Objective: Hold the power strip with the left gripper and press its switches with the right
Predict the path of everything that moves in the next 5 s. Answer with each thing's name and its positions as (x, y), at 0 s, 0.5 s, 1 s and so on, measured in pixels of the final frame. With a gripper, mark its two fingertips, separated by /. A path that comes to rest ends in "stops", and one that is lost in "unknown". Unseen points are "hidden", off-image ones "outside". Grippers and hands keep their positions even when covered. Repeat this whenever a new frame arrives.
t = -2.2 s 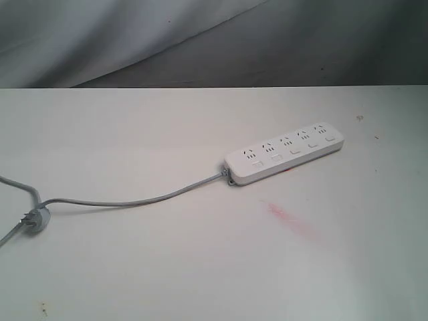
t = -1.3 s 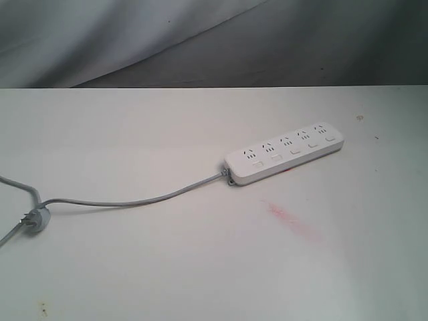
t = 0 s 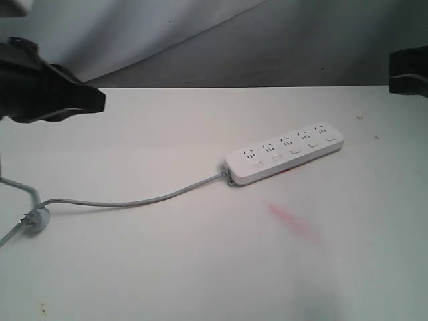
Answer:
robot's left gripper: (134, 109)/(134, 109) (266, 141)/(266, 141) (278, 169)/(278, 169) (276, 179)/(276, 179) stops
robot's right gripper: (398, 81)/(398, 81) (334, 107)/(334, 107) (321, 122)/(321, 122) (321, 121)/(321, 121) (329, 135)/(329, 135) (327, 135)/(327, 135) (328, 122)/(328, 122) (326, 127)/(326, 127) (324, 131)/(324, 131) (325, 135)/(325, 135) (307, 124)/(307, 124)

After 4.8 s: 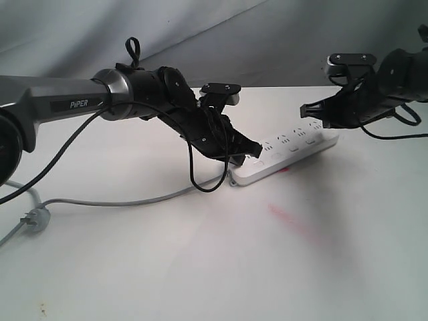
robot's right gripper: (324, 127)/(324, 127) (297, 134)/(297, 134) (306, 140)/(306, 140) (306, 138)/(306, 138) (305, 132)/(305, 132) (304, 138)/(304, 138) (308, 142)/(308, 142) (311, 138)/(311, 138) (289, 136)/(289, 136) stops

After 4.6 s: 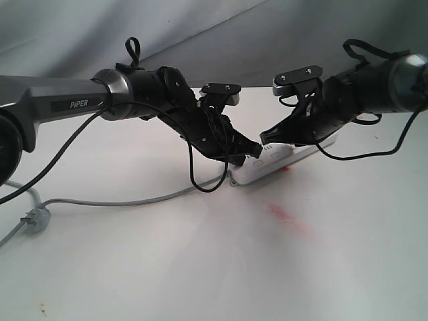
robot's left gripper: (277, 180)/(277, 180) (277, 180)/(277, 180) (277, 180)/(277, 180) (277, 180)/(277, 180) (277, 180)/(277, 180) (277, 180)/(277, 180) (277, 181)/(277, 181) (277, 181)/(277, 181) (256, 144)/(256, 144) (206, 111)/(206, 111) (79, 122)/(79, 122)
robot's right gripper: (289, 138)/(289, 138) (290, 139)/(290, 139) (288, 144)/(288, 144) (293, 147)/(293, 147) (292, 147)/(292, 147) (286, 151)/(286, 151) (288, 145)/(288, 145) (297, 105)/(297, 105) (318, 104)/(318, 104) (409, 108)/(409, 108) outside

